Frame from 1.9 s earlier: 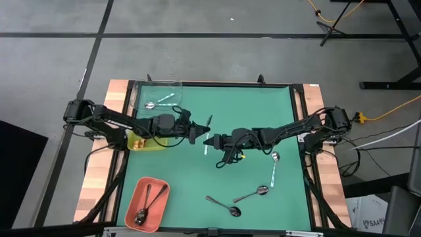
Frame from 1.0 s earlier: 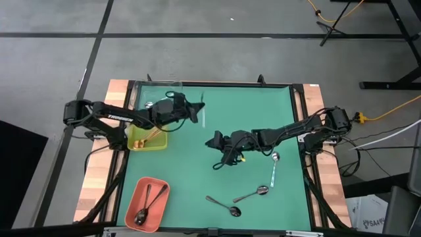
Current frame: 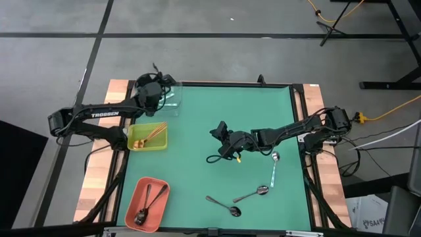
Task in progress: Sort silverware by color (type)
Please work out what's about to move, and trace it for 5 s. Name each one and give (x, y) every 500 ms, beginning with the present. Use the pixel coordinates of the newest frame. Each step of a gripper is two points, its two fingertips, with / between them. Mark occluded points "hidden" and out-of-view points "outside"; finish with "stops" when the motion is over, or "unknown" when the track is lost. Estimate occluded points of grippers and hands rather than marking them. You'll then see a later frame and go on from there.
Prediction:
silver spoon with pale blue handle: (160, 76) (159, 84) (159, 89) (160, 90) (160, 91) (160, 92) (163, 96) (166, 98) (166, 99) hidden (166, 99)
robot's left gripper: (160, 72)/(161, 72) (156, 82)/(157, 82) (158, 87)/(158, 86) (158, 88)/(159, 88) (157, 90)/(157, 89) (157, 90)/(158, 89) (157, 92)/(159, 89) (156, 87)/(159, 85) (164, 82)/(168, 82) (180, 94)/(182, 96) (187, 108)/(189, 112)
robot's right gripper: (212, 134)/(210, 132) (212, 135)/(210, 132) (212, 135)/(211, 132) (212, 135)/(211, 132) (212, 135)/(211, 132) (212, 135)/(211, 132) (212, 135)/(211, 132) (214, 129)/(213, 126) (219, 121)/(219, 117) (219, 121)/(220, 116) (222, 131)/(223, 127)

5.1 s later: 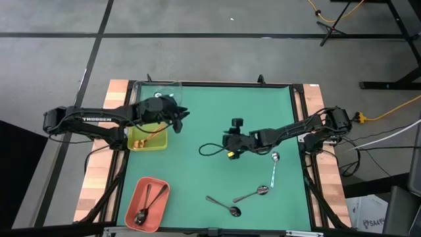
dark metal spoon: (253, 194) (253, 194) (253, 194) (253, 194) (253, 194) (253, 194) (251, 189) (246, 179) (233, 160) (220, 142) (211, 131)
robot's left gripper: (188, 110)/(190, 113) (188, 111)/(189, 114) (187, 112)/(189, 115) (187, 112)/(189, 115) (187, 112)/(189, 115) (187, 112)/(189, 115) (187, 112)/(189, 115) (187, 112)/(189, 115) (187, 112)/(189, 115) (187, 112)/(189, 115) (192, 119)/(193, 122)
robot's right gripper: (224, 137)/(224, 132) (237, 156)/(236, 151) (249, 185)/(248, 179) (255, 195)/(254, 190) (252, 196)/(251, 191) (252, 195)/(251, 193) (251, 193)/(251, 193) (254, 180)/(254, 180) (251, 150)/(251, 150) (225, 134)/(225, 134) (207, 132)/(207, 132)

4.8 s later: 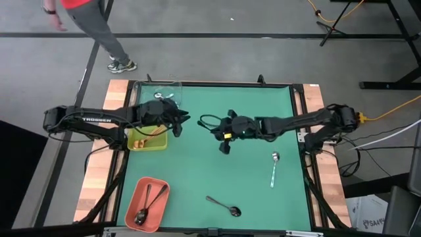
dark metal spoon: (212, 130) (209, 133) (205, 136) (203, 137) (202, 137) (202, 136) (202, 135) (202, 133) (201, 129) stops
robot's left gripper: (189, 114)/(190, 117) (195, 124)/(195, 128) (196, 130)/(196, 135) (196, 129)/(195, 134) (199, 130)/(198, 135) (198, 132)/(197, 138) (198, 132)/(198, 137) (199, 129)/(198, 135) (199, 124)/(199, 130) (199, 121)/(199, 126) (199, 122)/(199, 125)
robot's right gripper: (212, 131)/(212, 131) (203, 137)/(203, 137) (202, 140)/(202, 140) (202, 137)/(202, 137) (201, 137)/(201, 137) (201, 134)/(201, 134) (201, 133)/(201, 133) (200, 132)/(200, 132) (200, 127)/(200, 127) stops

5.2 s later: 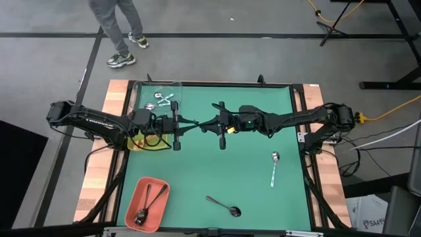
dark metal spoon: (201, 127) (201, 127) (200, 127) (200, 126) (201, 127) (197, 137) (185, 166) (164, 190) (151, 199) (149, 202) (147, 202)
robot's left gripper: (199, 123)/(199, 125) (199, 123)/(199, 124) (199, 123)/(199, 124) (199, 123)/(199, 124) (199, 124)/(199, 125) (198, 133)/(198, 134) (189, 159)/(189, 160) (169, 185)/(169, 185) (157, 193)/(157, 193) (153, 198)/(153, 199) (153, 198)/(153, 199)
robot's right gripper: (200, 126)/(200, 126) (200, 126)/(200, 126) (200, 126)/(200, 125) (200, 128)/(200, 124) (203, 132)/(204, 128) (210, 137)/(210, 133) (215, 139)/(215, 136) stops

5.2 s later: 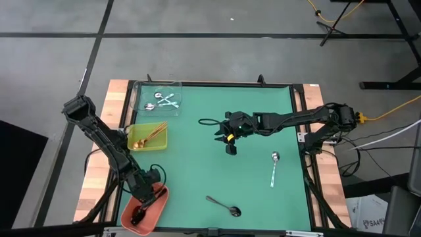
robot's left gripper: (152, 197)/(152, 198) (152, 197)/(152, 198) (152, 196)/(153, 198) (151, 197)/(152, 200) (149, 198)/(150, 201) (173, 193)/(173, 196) (192, 164)/(192, 167) (196, 150)/(196, 153) stops
robot's right gripper: (215, 139)/(215, 136) (215, 139)/(215, 136) (215, 139)/(215, 136) (215, 139)/(215, 136) (215, 139)/(215, 136) (219, 143)/(219, 139) (231, 154)/(231, 150) (245, 166)/(246, 162) (262, 170)/(265, 167) (270, 174)/(273, 172) (272, 173)/(275, 172)

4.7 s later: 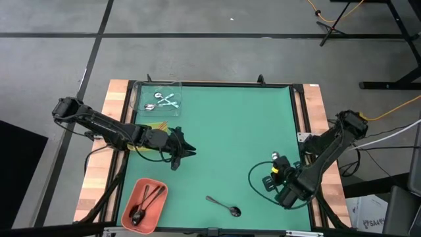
silver spoon with pale blue handle: (274, 168) (274, 168) (274, 168) (274, 167) (273, 167) (266, 166) (253, 164) (241, 161) (230, 158) (225, 155) (224, 154)
robot's left gripper: (196, 150)/(196, 153) (196, 150)/(196, 153) (196, 150)/(196, 153) (196, 150)/(196, 153) (196, 150)/(196, 153) (196, 150)/(196, 153) (196, 147)/(197, 151) (196, 145)/(197, 149) (199, 132)/(200, 135) (203, 129)/(204, 132) (204, 131)/(205, 134)
robot's right gripper: (272, 173)/(276, 172) (273, 174)/(277, 173) (272, 175)/(276, 173) (271, 176)/(275, 174) (272, 175)/(272, 175) (269, 174)/(270, 174) (257, 170)/(257, 170) (245, 163)/(245, 163) (236, 159)/(236, 159) (231, 154)/(231, 154) (230, 153)/(230, 153)

